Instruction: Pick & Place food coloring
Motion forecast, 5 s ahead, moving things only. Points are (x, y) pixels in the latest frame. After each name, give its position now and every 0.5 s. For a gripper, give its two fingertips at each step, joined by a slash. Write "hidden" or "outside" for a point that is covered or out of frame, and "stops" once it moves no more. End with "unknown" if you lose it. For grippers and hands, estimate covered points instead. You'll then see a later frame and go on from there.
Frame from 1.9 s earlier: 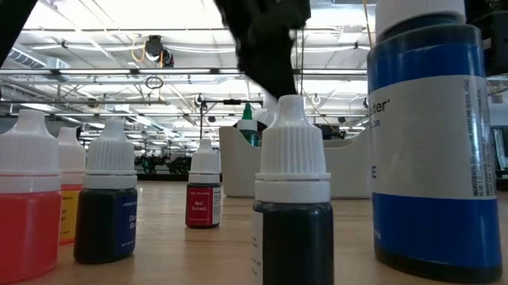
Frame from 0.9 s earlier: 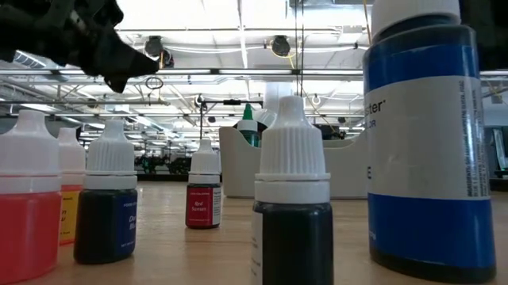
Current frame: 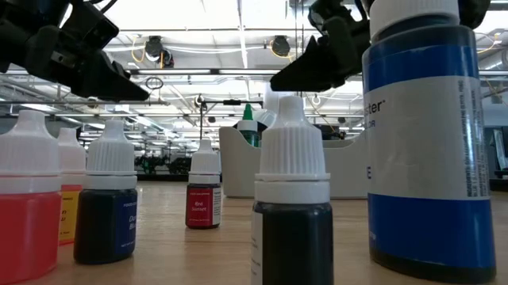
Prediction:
robot's right gripper: (268, 89)/(272, 94) (287, 108)/(287, 111) (287, 116)/(290, 120) (277, 113)/(282, 118) (274, 137)/(279, 139) (273, 139)/(277, 140) (272, 136)/(274, 137) (264, 127)/(268, 129) (264, 137)/(268, 139) (261, 134)/(268, 137) (264, 79)/(272, 85)

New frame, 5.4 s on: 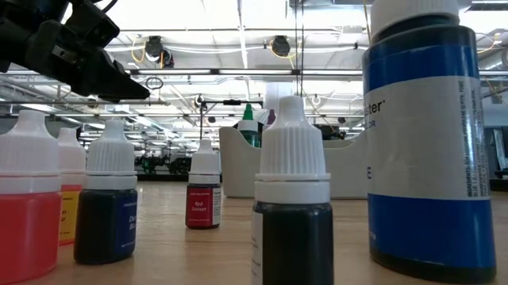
large blue food coloring bottle: (426, 127) (426, 124) (425, 122) (440, 122) (446, 122) (446, 122) (444, 122) (441, 122) (438, 122) (440, 121) (404, 63)
robot's right gripper: outside outside outside/(331, 23) (356, 23)/(327, 53) outside outside outside/(356, 39) outside/(355, 43) outside/(352, 30) outside/(338, 30) outside/(344, 29)

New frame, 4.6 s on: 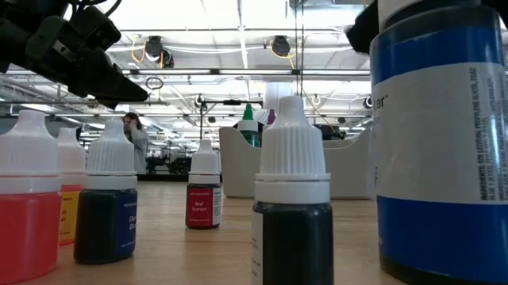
large blue food coloring bottle: (441, 121) (395, 49) (308, 71) (278, 99) (277, 128) (271, 143) stops
robot's right gripper: outside/(349, 45) outside (266, 29)/(270, 34) (268, 88)/(271, 91) (267, 115)/(270, 117) (265, 136)/(269, 138) (257, 147)/(262, 149) (258, 146)/(264, 147) (255, 107)/(261, 112) outside/(324, 3) (373, 62)/(373, 62)

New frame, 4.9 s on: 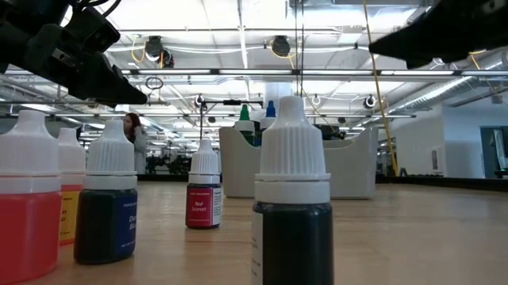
robot's right gripper: (371, 52)/(370, 52) (447, 28)/(439, 33) outside/(490, 85) outside outside outside outside (326, 42)/(325, 44) (300, 119)/(302, 119) (293, 151)/(294, 152) (293, 160)/(294, 160)

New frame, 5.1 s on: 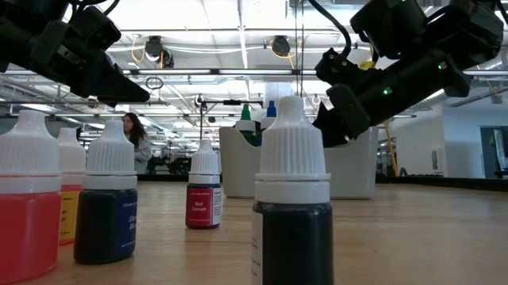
robot's right gripper: (293, 160)/(294, 160) (295, 163)/(296, 163) (292, 161)/(295, 161) (300, 95)/(301, 98) (403, 14)/(400, 17) (504, 10)/(503, 11) outside outside outside outside outside

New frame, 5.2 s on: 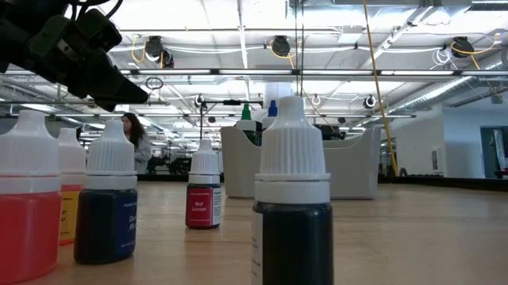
robot's left gripper: (149, 98)/(148, 96) (149, 98)/(148, 96) (149, 98)/(148, 96) (149, 98)/(147, 96) (149, 97)/(148, 96) (149, 98)/(148, 96) (149, 99)/(147, 97) (153, 97)/(152, 95) (180, 18)/(178, 14) (194, 72)/(189, 68) (248, 99)/(223, 76)
robot's right gripper: outside outside (340, 36)/(337, 38) (331, 142)/(329, 141) (332, 176)/(330, 175) (327, 169)/(323, 167) (318, 81)/(313, 85) (366, 86)/(365, 86) (390, 77)/(390, 77) (395, 33)/(395, 33) (396, 40)/(396, 40)

